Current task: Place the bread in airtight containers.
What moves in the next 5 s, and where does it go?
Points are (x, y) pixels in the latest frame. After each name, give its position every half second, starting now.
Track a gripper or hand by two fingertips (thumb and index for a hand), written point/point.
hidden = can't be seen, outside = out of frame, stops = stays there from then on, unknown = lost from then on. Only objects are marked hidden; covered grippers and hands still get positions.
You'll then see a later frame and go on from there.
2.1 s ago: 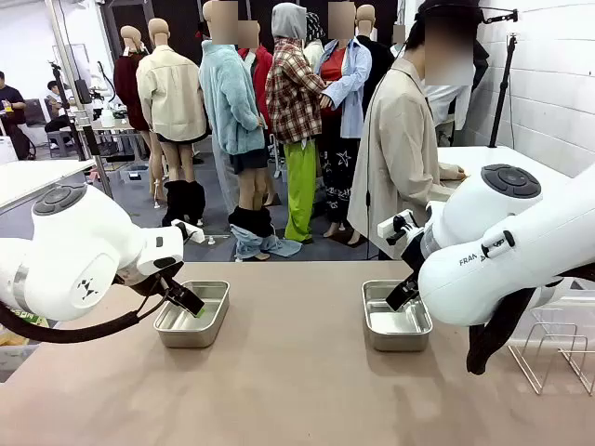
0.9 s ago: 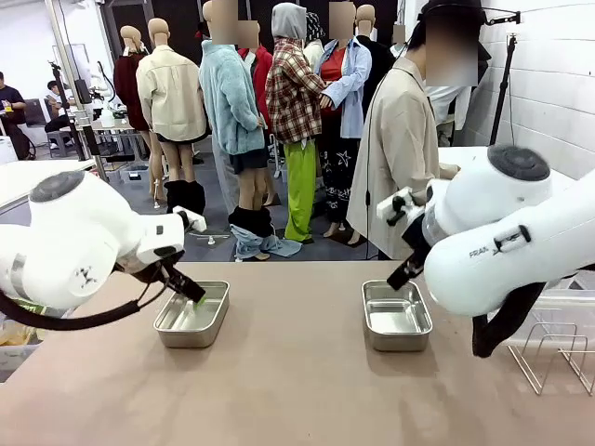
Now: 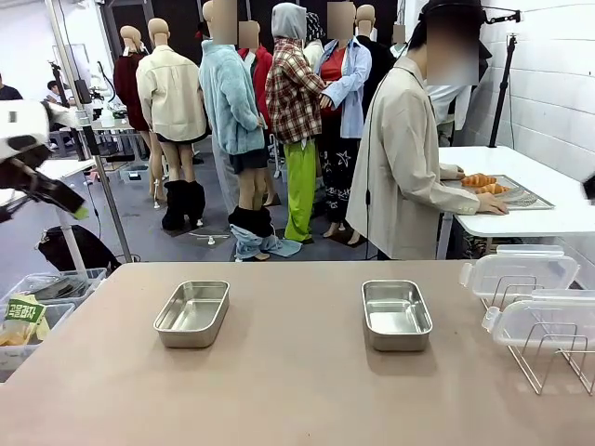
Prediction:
golden croissant: (492, 190) (490, 189) (481, 188) (466, 181) (447, 178) (408, 184) (361, 197) (327, 211) (307, 221) (291, 230) (287, 237)
golden croissant: (478, 180) (476, 180) (469, 178) (468, 173) (462, 171) (433, 178) (398, 193) (375, 210) (362, 224) (350, 233) (347, 237)
perforated metal tray: (497, 192) (496, 192) (487, 191) (474, 186) (457, 183) (422, 190) (377, 202) (345, 215) (324, 228) (308, 237) (306, 242)
metal tongs: (510, 198) (508, 198) (497, 197) (474, 191) (446, 188) (398, 192) (342, 200) (298, 207) (274, 216) (256, 225) (251, 232)
hand on the left: (500, 203)/(509, 212) (498, 203)/(506, 212) (489, 204)/(497, 214) (458, 196)/(461, 203) (423, 189)/(421, 196) (374, 192)/(371, 198) (321, 199)/(315, 205) (284, 203)/(275, 208) (265, 210)/(255, 213) (242, 220)/(234, 224) (235, 229)/(226, 233)
hand on the right: (459, 177)/(465, 173) (458, 177)/(463, 173) (451, 176)/(456, 172) (456, 168)/(463, 166) (456, 164)/(464, 162) (436, 169)/(444, 171) (410, 185)/(419, 188) (399, 208)/(409, 210) (392, 224)/(401, 227) (381, 230)/(391, 233) (378, 233)/(388, 236)
robot's left gripper: (82, 216)/(44, 198) (15, 197)/outside stops

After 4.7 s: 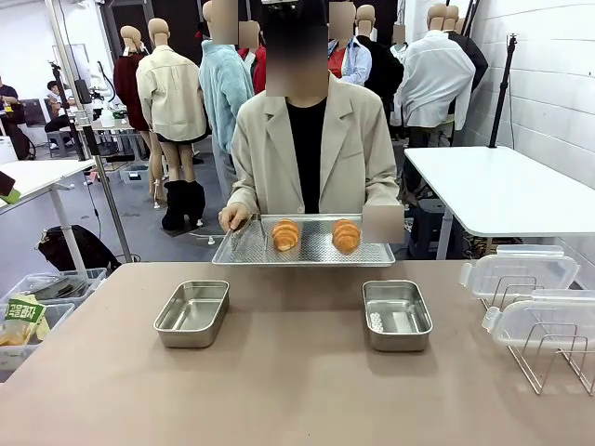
golden croissant: (285, 234) (288, 238) (290, 236) (309, 230) (316, 227) stops
golden croissant: (346, 236) (347, 237) (348, 235) (366, 231) (372, 228) (372, 226) stops
perforated metal tray: (304, 241) (308, 243) (308, 241) (328, 235) (335, 233) (335, 231) stops
metal tongs: (249, 230) (252, 233) (254, 231) (275, 226) (282, 223) (282, 222) stops
hand on the left: (234, 226)/(226, 230) (235, 231)/(227, 235) (239, 228)/(230, 233) (258, 222)/(250, 226) (265, 219)/(257, 223) (265, 218)/(257, 222) (265, 218)/(257, 221) (266, 216)/(257, 219) stops
hand on the right: (377, 233)/(388, 236) (379, 233)/(389, 235) (377, 229)/(388, 234) (393, 223)/(405, 231) (400, 221)/(409, 227) (399, 216)/(408, 223) (398, 212)/(407, 219) (398, 210)/(407, 218) outside outside outside
robot's left gripper: (14, 199)/outside (14, 199)/outside (14, 199)/outside (27, 200)/outside (95, 198)/(51, 185) (110, 227)/(65, 220) (109, 221)/(65, 214) (145, 276)/(106, 272) (164, 299)/(128, 295) (176, 310)/(142, 305) (188, 318)/(155, 313)
robot's right gripper: outside outside outside outside (566, 198)/(511, 201) (484, 255)/(436, 255) (486, 251)/(438, 252) (449, 298)/(407, 301) (438, 310)/(398, 315) (436, 311)/(397, 316) (432, 320)/(395, 324)

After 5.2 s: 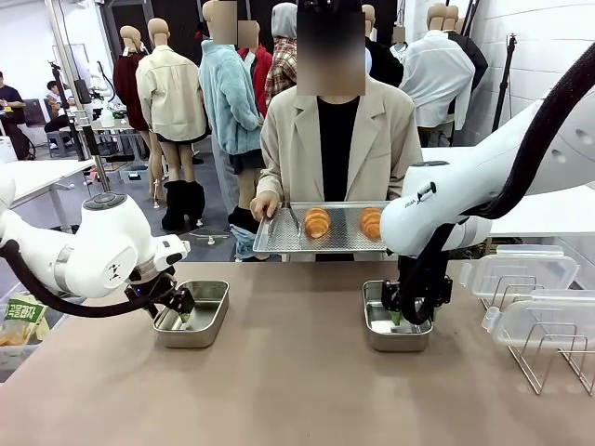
stainless steel container: (192, 314) (192, 314) (192, 315) (192, 316) (192, 316) (196, 292) (200, 271) stops
stainless steel container: (396, 316) (391, 317) (390, 317) (390, 317) (390, 317) (388, 297) (387, 274) stops
golden croissant: (317, 223) (316, 223) (315, 223) (313, 224) (311, 225) (311, 226) (311, 226) (311, 223) (309, 218) (295, 200) (261, 173)
metal tongs: (284, 218) (284, 218) (283, 219) (282, 219) (280, 219) (279, 220) (281, 211) (286, 204) (292, 203) (283, 192) (253, 171)
hand on the left: (271, 216)/(259, 219) (270, 216)/(259, 220) (275, 215)/(261, 219) (283, 214)/(266, 216) (291, 212)/(271, 213) (291, 216)/(270, 219) (292, 204)/(274, 212) (294, 193)/(279, 205) (295, 191)/(281, 203) (284, 182)/(272, 195) (255, 162)/(245, 177)
robot's left gripper: (187, 321)/(157, 316) (183, 318)/(169, 316) (177, 317)/(176, 317) (176, 318)/(175, 318) (176, 318)/(175, 318) (181, 295)/(180, 295) (184, 268)/(182, 267) stops
robot's right gripper: (430, 322)/(395, 325) (418, 320)/(404, 321) (414, 320)/(412, 320) (413, 319)/(411, 319) (413, 319)/(411, 319) (411, 302)/(410, 302) (409, 270)/(407, 270) (410, 276)/(409, 276) stops

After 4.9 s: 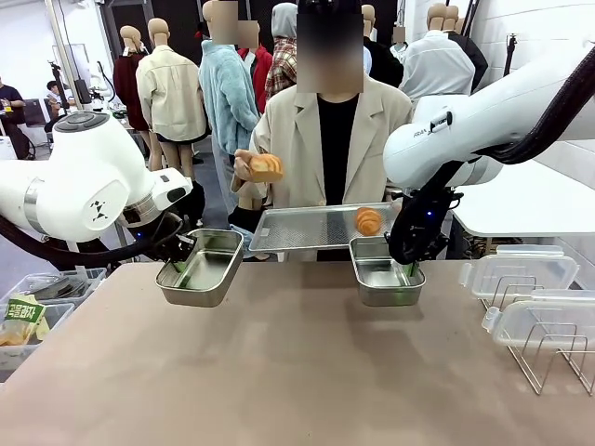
stainless steel container: (200, 268) (200, 268) (200, 268) (200, 268) (200, 269) (200, 269) (200, 269) (197, 279) (180, 315) (181, 321) (182, 323)
golden croissant: (265, 168) (245, 192) (219, 240) (206, 269) (205, 274) (205, 274) (205, 274) (202, 284) (185, 318) (186, 325) (188, 327)
golden croissant: (367, 221) (370, 220) (370, 219) (369, 219) (360, 222) (347, 225) (348, 224) (361, 225) stops
perforated metal tray: (331, 228) (334, 228) (335, 228) (334, 228) (324, 229) (312, 233) (313, 232) (324, 232) (330, 231) stops
metal tongs: (256, 167) (242, 184) (222, 215) (253, 198) (271, 202) (260, 214) (262, 213) (277, 212) (291, 216) (294, 217) (297, 221)
hand on the left: (255, 159)/(248, 176) (255, 176)/(230, 181) (240, 204)/(213, 202) (265, 191)/(246, 203) (280, 197)/(262, 206) (269, 206)/(251, 216) (271, 204)/(253, 216) (284, 204)/(268, 214) (297, 205)/(278, 216) (298, 205)/(280, 217) (300, 206)/(282, 220)
hand on the right: (394, 205)/(402, 213) (396, 204)/(403, 212) (396, 204)/(403, 211) (395, 204)/(403, 212) (388, 208)/(395, 216) (374, 209)/(381, 218) (375, 208)/(382, 217) (389, 211)/(396, 218) stops
robot's left gripper: (183, 269)/(182, 269) (183, 269)/(182, 269) (183, 269)/(182, 269) (183, 269)/(182, 269) (183, 269)/(182, 269) (183, 269)/(182, 269) (183, 269)/(182, 269) (179, 282)/(178, 282) (163, 320)/(161, 320) (164, 324)/(163, 324) (172, 325)/(157, 325)

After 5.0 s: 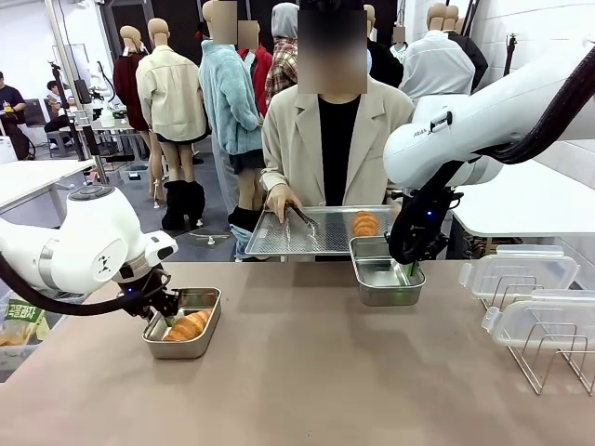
golden croissant: (364, 225) (364, 225) (365, 225) (366, 225) (366, 226) (366, 224) (361, 222) (371, 243) (376, 269) stops
perforated metal tray: (328, 231) (328, 231) (329, 231) (329, 232) (330, 234) (331, 234) (334, 233) (339, 233) (337, 233) (322, 235) (305, 239)
metal tongs: (297, 221) (297, 222) (306, 216) (318, 211) (332, 210) (339, 207) (334, 204) (345, 218) (336, 212) (322, 212) (313, 220)
hand on the left: (300, 206)/(282, 220) (300, 208)/(282, 221) (307, 201)/(294, 217) (315, 195)/(308, 214) (325, 196)/(319, 211) (330, 195)/(326, 210) (328, 194)/(319, 209) (335, 203)/(326, 220) (327, 200)/(317, 219) (312, 204)/(306, 219) (302, 211)/(299, 227)
hand on the right: (392, 209)/(400, 216) (392, 209)/(400, 216) (392, 209)/(400, 216) (393, 209)/(400, 216) (393, 209)/(400, 216) (393, 209)/(401, 216) (395, 208)/(403, 215) outside (396, 207)/(403, 215) (388, 211)/(395, 218) (371, 214)/(378, 222)
robot's left gripper: (172, 325)/(157, 325) (170, 293)/(137, 294) (102, 263)/(59, 264) (50, 269)/(1, 275) stops

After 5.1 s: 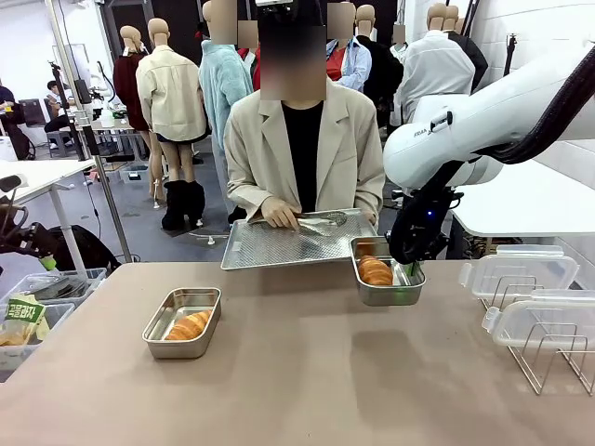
stainless steel container: (387, 271) (387, 271) (386, 275) (383, 292) (381, 306) stops
golden croissant: (375, 273) (375, 273) (374, 277) (371, 294) (370, 307) stops
perforated metal tray: (302, 240) (297, 242) (300, 241) (314, 237) (322, 233) (331, 229) (324, 220) (324, 212) (353, 200) (390, 188) (427, 176)
metal tongs: (311, 221) (308, 224) (310, 225) (320, 222) (325, 221) (335, 218) (330, 210) (323, 202) (348, 192) (380, 181) (413, 170)
hand on the left: (300, 212)/(297, 230) (295, 214)/(292, 230) (297, 213)/(292, 228) (307, 212)/(302, 227) (273, 212)/(261, 222) (269, 217)/(261, 222) (261, 210)/(253, 215) (260, 208)/(251, 215) (303, 202)/(295, 209) (356, 194)/(351, 201) (410, 186)/(406, 194)
hand on the right: (367, 215)/(375, 222) (364, 215)/(371, 223) (365, 216)/(373, 224) outside outside outside (390, 206)/(397, 215) (377, 195)/(385, 201) (384, 183)/(392, 188) (395, 171)/(405, 174) (407, 159)/(418, 160)
robot's right gripper: (410, 276)/(409, 275) (410, 276)/(409, 275) (410, 276)/(409, 276) (405, 298)/(404, 297) (405, 308)/(402, 308) (415, 297)/(394, 296) (462, 249)/(422, 254) (549, 213)/(506, 220) (536, 213)/(494, 221) stops

